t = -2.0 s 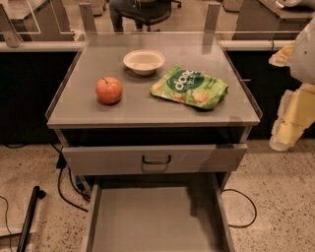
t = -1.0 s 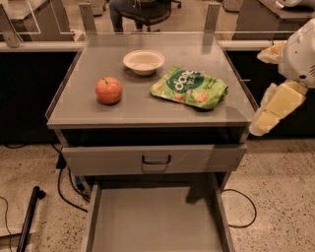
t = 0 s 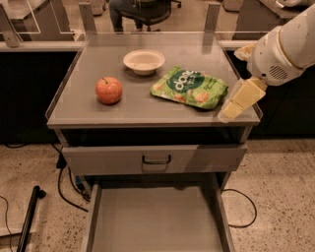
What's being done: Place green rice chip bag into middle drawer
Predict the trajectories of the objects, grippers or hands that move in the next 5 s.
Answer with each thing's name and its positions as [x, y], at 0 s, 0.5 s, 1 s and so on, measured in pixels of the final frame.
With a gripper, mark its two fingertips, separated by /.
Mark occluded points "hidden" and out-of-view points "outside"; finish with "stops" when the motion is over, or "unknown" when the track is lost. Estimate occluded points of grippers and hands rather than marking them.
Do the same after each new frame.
green rice chip bag: [190, 88] [190, 88] [190, 88] [189, 88] [188, 86] [186, 83] [185, 81] [185, 80] [190, 79] [198, 80] [205, 86]
robot gripper: [223, 119]/[236, 53] [204, 113]/[216, 53] [198, 109]/[212, 60] [196, 107]/[211, 67] [194, 107]/[208, 72] [194, 103]/[205, 77] [194, 100]/[203, 80] [195, 97]/[201, 82] [202, 94]/[206, 82] [211, 94]/[215, 81] [222, 102]/[227, 84]

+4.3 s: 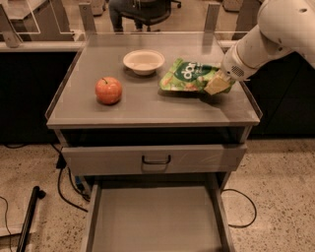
green rice chip bag: [195, 78] [203, 84] [211, 91] [219, 104] [225, 124] [221, 140] [200, 159] [179, 177] [165, 188] [159, 185] [152, 191]
robot gripper: [207, 91]/[211, 80] [218, 99]/[223, 83] [229, 107]/[235, 86] [240, 123]/[247, 97] [246, 145]/[254, 117] [241, 162]/[250, 134] [221, 179]/[228, 151] [200, 196]/[206, 168] [184, 206]/[189, 180] [177, 202]/[182, 177] [170, 208]/[175, 185]

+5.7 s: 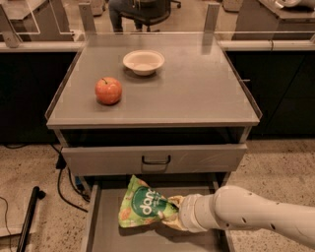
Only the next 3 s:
green rice chip bag: [146, 205] [149, 212] [151, 213] [153, 213] [154, 215] [154, 218] [152, 225]
robot gripper: [163, 221]/[168, 199] [165, 227]/[170, 207] [166, 228]/[171, 208] [167, 227]/[172, 209] [167, 228]/[173, 211] [166, 232]/[172, 211] [164, 241]/[171, 211]

